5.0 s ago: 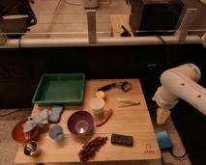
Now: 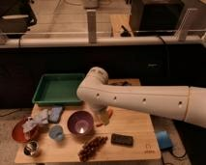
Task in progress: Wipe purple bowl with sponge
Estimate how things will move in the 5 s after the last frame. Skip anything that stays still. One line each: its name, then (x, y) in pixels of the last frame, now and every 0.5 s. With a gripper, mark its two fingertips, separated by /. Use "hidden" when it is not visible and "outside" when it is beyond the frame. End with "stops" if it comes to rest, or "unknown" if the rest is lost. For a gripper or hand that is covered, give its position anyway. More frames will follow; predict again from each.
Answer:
robot's right gripper: (106, 123)/(92, 103) (101, 118)/(92, 107) (94, 114)/(92, 111) (92, 114)/(91, 113) (89, 116)/(88, 115) (87, 118)/(85, 117) (85, 120)/(84, 119) (85, 121)/(84, 120) (84, 122)/(83, 121) (83, 122)/(82, 121) (82, 122)/(81, 121)

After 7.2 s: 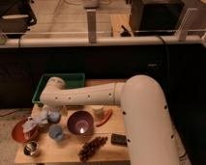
blue sponge: (56, 114) (55, 115) (56, 115) (56, 114) (56, 111) (58, 111) (63, 113) (68, 119) (72, 121) (75, 123) (77, 124)
robot's right gripper: (63, 116)/(41, 109) (65, 113)/(44, 110) (64, 114)/(50, 111) (60, 113)/(56, 112) (57, 110)/(56, 110) (60, 108)/(59, 107) (65, 110)/(64, 109) (73, 116)/(71, 115) (80, 119)/(78, 118) (82, 122)/(81, 121) (83, 122)/(82, 121)

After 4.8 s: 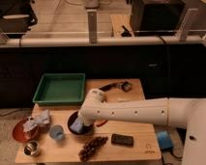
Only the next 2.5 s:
blue sponge: (78, 125) (76, 123) (71, 123) (72, 125) (75, 124) (77, 124)
purple bowl: (80, 123) (79, 123) (76, 123) stops
robot's right gripper: (83, 123)/(81, 122) (82, 121)/(81, 120) (76, 120)/(75, 120) (77, 122)/(75, 121) (80, 123)/(78, 122) (82, 120)/(80, 119)

